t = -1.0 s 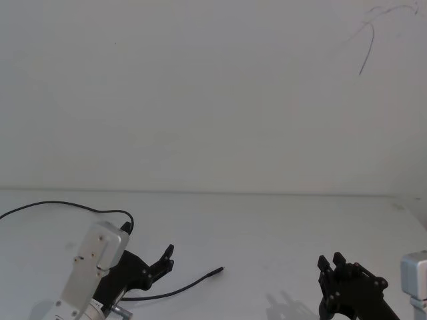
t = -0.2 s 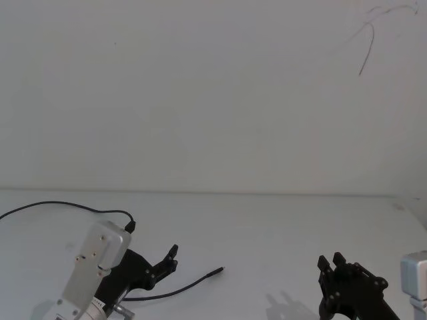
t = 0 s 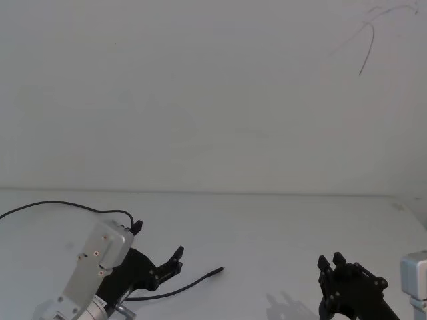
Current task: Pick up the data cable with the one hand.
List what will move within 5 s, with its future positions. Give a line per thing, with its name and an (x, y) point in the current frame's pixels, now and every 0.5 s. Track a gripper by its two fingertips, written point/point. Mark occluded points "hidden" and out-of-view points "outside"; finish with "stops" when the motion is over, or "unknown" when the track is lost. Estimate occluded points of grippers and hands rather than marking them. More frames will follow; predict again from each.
robot's left gripper: (142, 223)/(181, 250) (162, 227)/(196, 260) (176, 240)/(201, 280) (167, 244)/(186, 287) (164, 247)/(181, 290) (160, 257)/(179, 297) (163, 257)/(183, 295) (175, 257)/(195, 293) (177, 261)/(196, 297) (177, 263)/(195, 298) (179, 267)/(195, 298)

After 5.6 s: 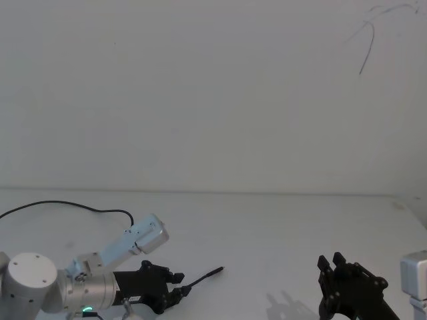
black data cable: (110, 254) (110, 253) (114, 248) (121, 249) (125, 256) (127, 260) stops
black electric screwdriver: (332, 295) (332, 295) (332, 295) (332, 295) (332, 293) (330, 279) (320, 259) (310, 248) (305, 237) (301, 230) (299, 228)
robot's left gripper: (183, 278)/(189, 289) (184, 281)/(185, 283) (189, 266)/(190, 268) (187, 263)/(188, 265) (189, 275)/(191, 277) (192, 282)/(194, 285) (193, 284)/(195, 287) stops
robot's right gripper: (322, 262)/(333, 259) (322, 263)/(333, 259) (322, 262)/(333, 259) (322, 263)/(333, 259) (322, 263)/(333, 259) (324, 246)/(335, 243) (315, 222)/(327, 220) (306, 210)/(317, 208) (305, 193)/(316, 191) (303, 188)/(313, 187) (302, 187)/(312, 186)

